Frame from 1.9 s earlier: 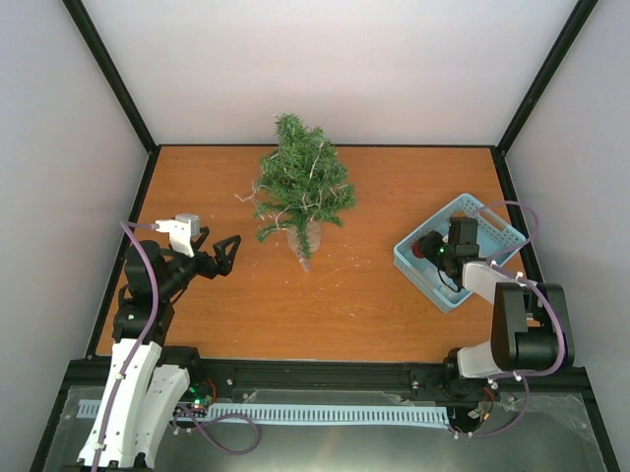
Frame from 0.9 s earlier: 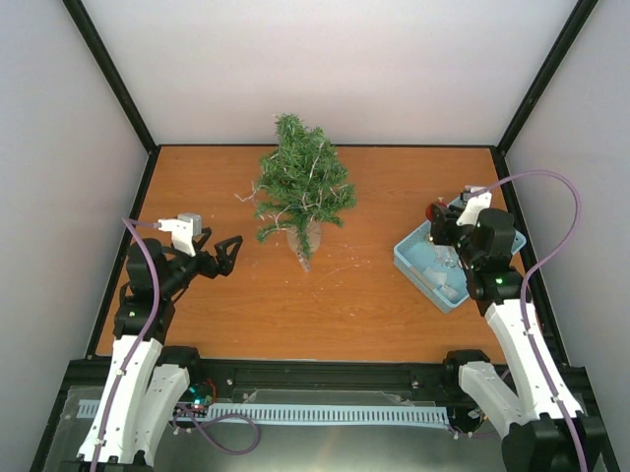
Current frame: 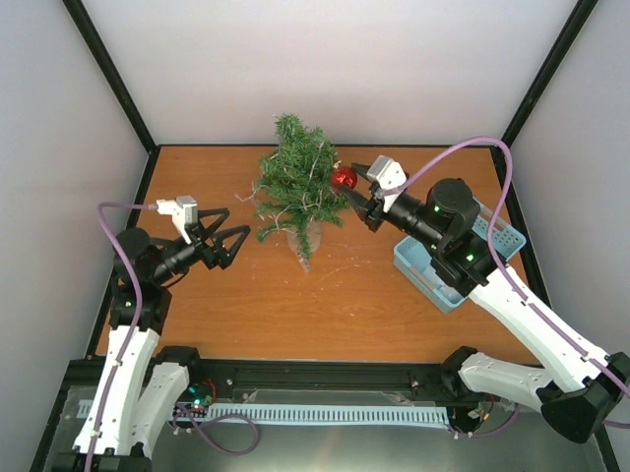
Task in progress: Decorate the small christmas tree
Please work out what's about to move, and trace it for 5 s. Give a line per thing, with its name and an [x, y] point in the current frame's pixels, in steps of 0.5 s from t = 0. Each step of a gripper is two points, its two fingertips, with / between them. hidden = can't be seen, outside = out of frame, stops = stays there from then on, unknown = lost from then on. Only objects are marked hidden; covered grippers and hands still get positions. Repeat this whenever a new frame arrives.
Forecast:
red ball ornament: [344, 178] [306, 230] [269, 283] [235, 310] [275, 282] [291, 263] [292, 265] [293, 267] stops
robot's left gripper: [229, 211]/[249, 228] [232, 173]/[241, 188] [229, 203]/[250, 202] [219, 312]/[232, 277] [221, 321]/[227, 285] [229, 307]/[236, 273] [243, 287]/[250, 265] [272, 297]/[279, 276] [281, 286]/[289, 266] [288, 284]/[296, 264] [290, 279]/[299, 262]
robot's right gripper: [337, 185]/[351, 167] [320, 175]/[332, 150] [345, 217]/[359, 202] [339, 255]/[352, 242] [286, 309]/[295, 288] [287, 297]/[298, 278] [306, 283]/[320, 265] [335, 273]/[353, 256] [341, 274]/[359, 256] [341, 277]/[359, 259] [348, 274]/[366, 257]

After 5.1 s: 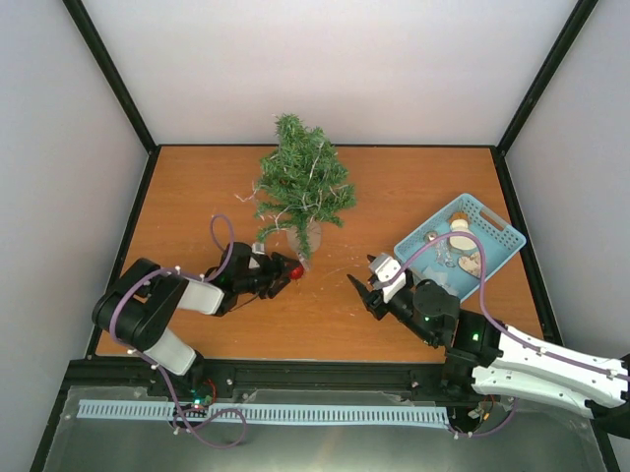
red ball ornament: [294, 269] [294, 269] [286, 268] [278, 256] [274, 253] [273, 252] [272, 251] [272, 246] [271, 226] [268, 170] [267, 129]
robot's left gripper: [290, 279]/[299, 263] [291, 277]/[298, 266] [285, 276]/[292, 266] [276, 263]/[280, 253] [272, 258]/[274, 248] [272, 258]/[273, 248] [271, 258]/[272, 248] [270, 257]/[272, 248] [271, 230]/[273, 223] [268, 172]/[271, 166] [263, 131]/[266, 125]
robot's right gripper: [350, 274]/[369, 257] [356, 273]/[375, 256] [346, 284]/[362, 263] [307, 294]/[313, 280] [295, 282]/[304, 268] [289, 271]/[298, 258] [289, 270]/[294, 261] [291, 265]/[291, 265] [297, 230]/[298, 229] [298, 171]/[299, 170] [301, 138]/[302, 137]

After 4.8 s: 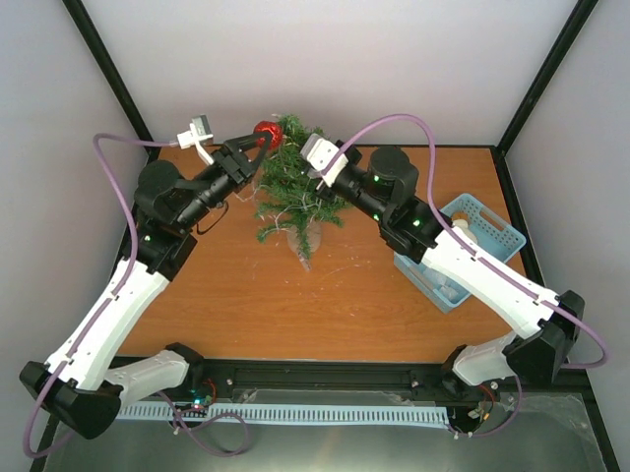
red ball ornament: [268, 135] [267, 117] [266, 115] [265, 113] [266, 119] [268, 126] [270, 132] [278, 143] [288, 154] stops
robot's left gripper: [267, 140]/[269, 134] [265, 123]/[268, 116] [264, 119]/[268, 112] [263, 118]/[268, 111] [265, 129]/[270, 122] [270, 138]/[273, 131] [268, 138]/[273, 131] [266, 140]/[273, 131] [245, 149]/[261, 136] [223, 195]/[257, 193] [237, 219]/[271, 230]
robot's right gripper: [299, 147]/[299, 146] [303, 128]/[303, 127] [303, 121]/[303, 120] [299, 124]/[300, 123] [299, 126]/[300, 125] [300, 121]/[301, 120] [301, 128]/[307, 118] [315, 146]/[332, 123] [343, 194]/[369, 169] [378, 200]/[422, 183] [450, 206]/[468, 205]

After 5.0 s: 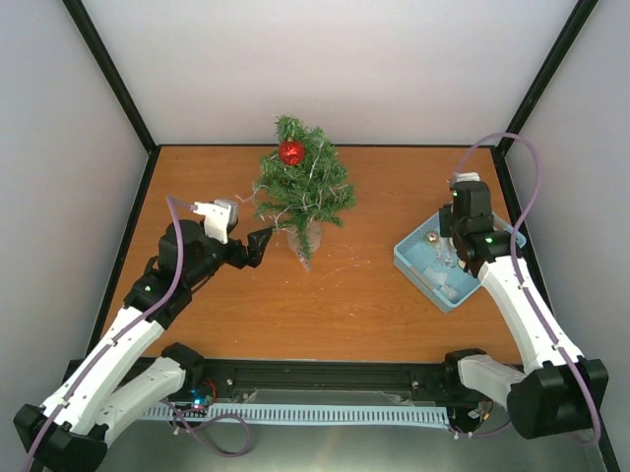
small gold ball ornament: [431, 237] [431, 237] [431, 237] hidden hidden hidden hidden hidden hidden hidden [399, 190]
robot's left gripper: [238, 219]/[271, 231] [235, 220]/[268, 237] [233, 220]/[267, 236] [234, 220]/[268, 236] [234, 220]/[268, 236] [235, 222]/[268, 238] [235, 222]/[268, 238] [236, 223]/[269, 239] [236, 223]/[269, 239] [238, 223]/[270, 241] [259, 231]/[280, 251]
robot's right gripper: [454, 209]/[471, 208] [441, 237]/[455, 238] [431, 239]/[446, 238] [424, 238]/[442, 237] [423, 239]/[441, 237] [423, 239]/[440, 237] [423, 238]/[440, 236] [423, 238]/[439, 236] [424, 235]/[437, 233] [431, 215]/[446, 214] [396, 197]/[409, 187]

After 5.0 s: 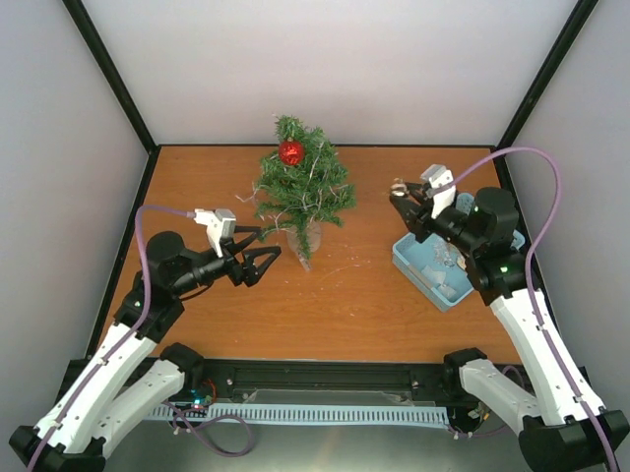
small gold ball ornament: [399, 190] [337, 194] [316, 200] [316, 203] [320, 210] [325, 217] [326, 212] [328, 211] [333, 216] [339, 221] [346, 230]
robot's left gripper: [261, 230]/[280, 250] [287, 219]/[290, 226] [297, 210]/[297, 219] [299, 211]/[298, 222] [301, 212]/[301, 213] [303, 207]/[303, 207] [302, 194]/[302, 194] [306, 196]/[306, 196] [303, 210]/[303, 210] [307, 215]/[307, 215] [321, 220]/[321, 220]
robot's right gripper: [391, 198]/[403, 187] [333, 205]/[339, 189] [314, 212]/[318, 194] [313, 215]/[317, 197] [316, 222]/[321, 204] [320, 232]/[326, 216] [319, 225]/[327, 208] [324, 222]/[332, 206] [322, 231]/[329, 216] [327, 229]/[335, 214] [341, 239]/[350, 225]

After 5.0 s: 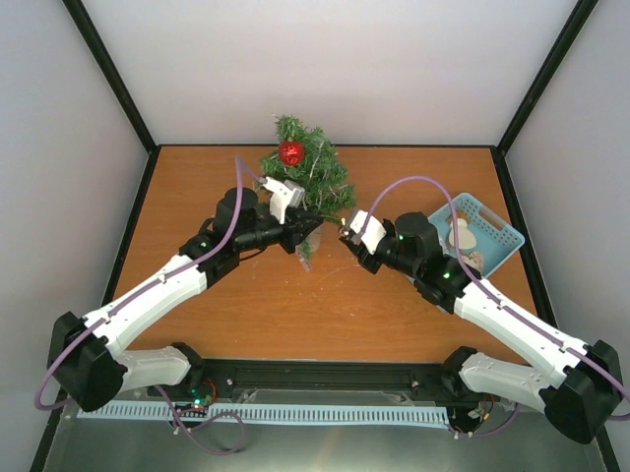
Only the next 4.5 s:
robot's left gripper: [322, 219]/[322, 219] [323, 215]/[323, 215] [330, 220]/[330, 220] [332, 219]/[332, 219] [336, 218]/[336, 219] [337, 218]/[338, 218] [336, 219]/[336, 220] stops

